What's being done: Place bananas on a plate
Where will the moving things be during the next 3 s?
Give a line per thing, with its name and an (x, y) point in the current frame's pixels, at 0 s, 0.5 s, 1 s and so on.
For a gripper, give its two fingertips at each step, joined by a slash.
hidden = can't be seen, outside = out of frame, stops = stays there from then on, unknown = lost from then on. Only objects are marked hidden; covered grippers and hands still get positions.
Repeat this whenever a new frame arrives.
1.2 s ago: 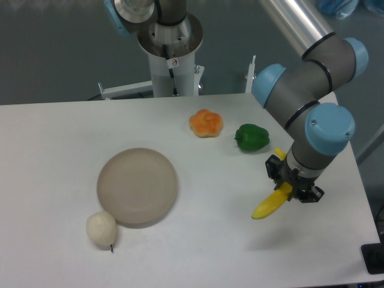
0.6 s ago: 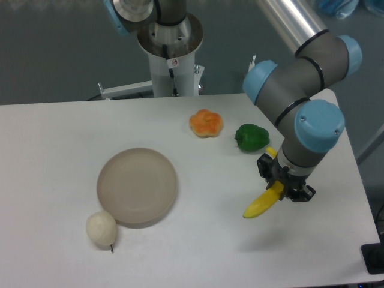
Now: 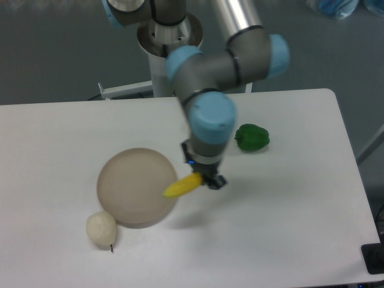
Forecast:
yellow banana: (193, 171) (156, 172) (149, 181) (149, 187) stops
gripper: (201, 176)/(201, 176) (152, 175)/(152, 175) (145, 188)/(145, 188) (149, 201)/(138, 184) (167, 202)/(147, 178) (254, 196)/(227, 173) (306, 209)/(276, 186)

